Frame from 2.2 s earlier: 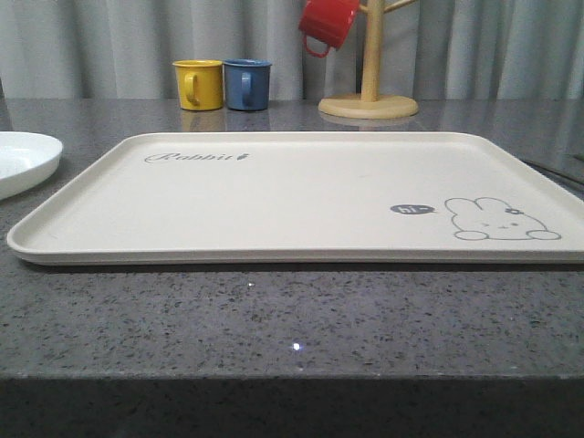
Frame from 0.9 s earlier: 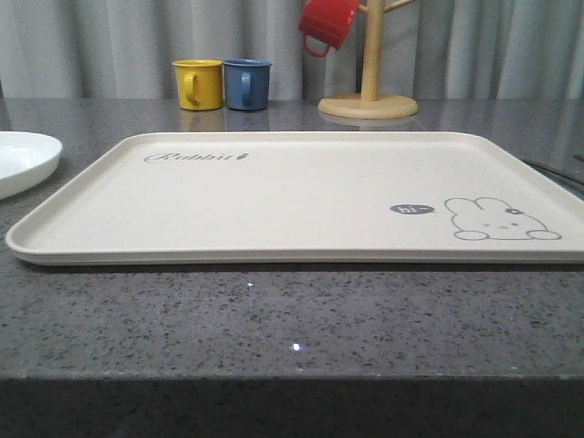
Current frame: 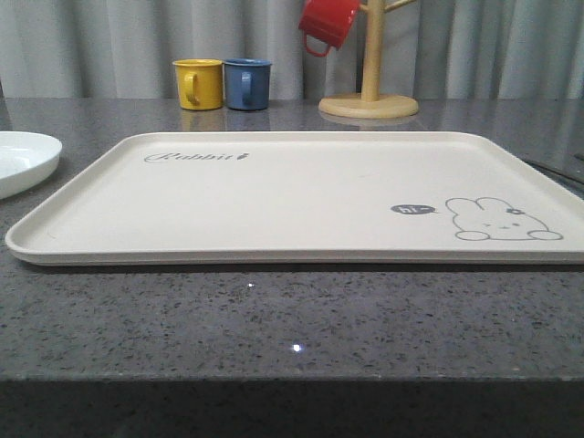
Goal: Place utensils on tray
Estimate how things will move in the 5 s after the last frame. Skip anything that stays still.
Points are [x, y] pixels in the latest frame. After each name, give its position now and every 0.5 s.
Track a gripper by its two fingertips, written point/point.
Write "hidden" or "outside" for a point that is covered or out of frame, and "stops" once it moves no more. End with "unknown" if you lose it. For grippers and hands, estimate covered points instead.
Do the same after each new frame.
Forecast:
white plate: [24, 162] [24, 162] [24, 162] [24, 162] [24, 162] [24, 162] [17, 116] [18, 37] [85, 60] [165, 144] [198, 181]
robot's left gripper: outside outside outside outside outside outside/[8, 184] outside outside [221, 55]/[222, 56] [273, 154]/[275, 154] [269, 184]/[280, 191]

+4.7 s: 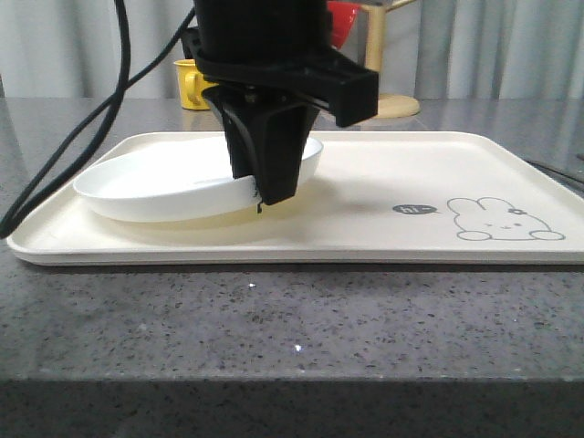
metal fork: [558, 173] [558, 173] [558, 173] [558, 173] [558, 173] [558, 173] [558, 173] [558, 173] [558, 173] [558, 173] [564, 130]
robot's left gripper: [275, 177]/[276, 178] [263, 171]/[286, 187] [201, 53]/[203, 54] outside outside outside stops

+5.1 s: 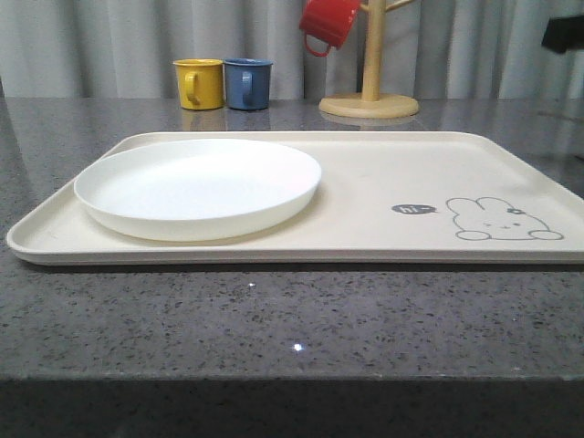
metal fork: [566, 119] [444, 126] [396, 144] [386, 170] [377, 195] stops
pair of metal chopsticks: [579, 157] [579, 157] [579, 157] [579, 157] [579, 157] [579, 157] [579, 157] hidden hidden [578, 51] [476, 144]
robot's right gripper: outside [446, 78]/[455, 79] [368, 155]/[377, 156] [363, 175]/[372, 176] [360, 152]/[400, 154] [458, 21]/[501, 22] outside outside outside outside [470, 127]/[490, 129]

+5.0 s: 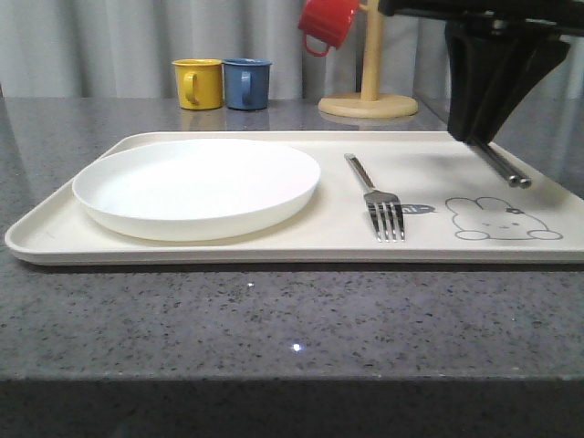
pair of metal chopsticks: [476, 143] [445, 194] stops
metal spoon: hidden hidden hidden hidden hidden hidden hidden hidden [546, 133] [527, 182] [519, 197]
robot's right gripper: [472, 126]/[492, 128] [436, 183]/[454, 184] [423, 155]/[468, 158] outside outside outside outside outside [533, 88]/[543, 89] [492, 162]/[501, 163] [488, 173]/[500, 174]

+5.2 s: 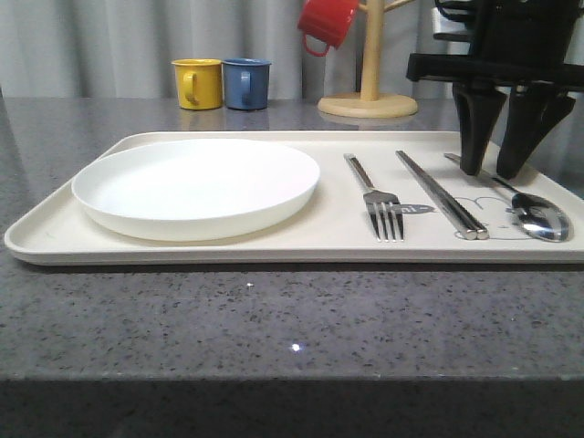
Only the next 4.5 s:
robot's right gripper: [472, 166]/[510, 169] outside outside outside outside outside outside outside outside outside

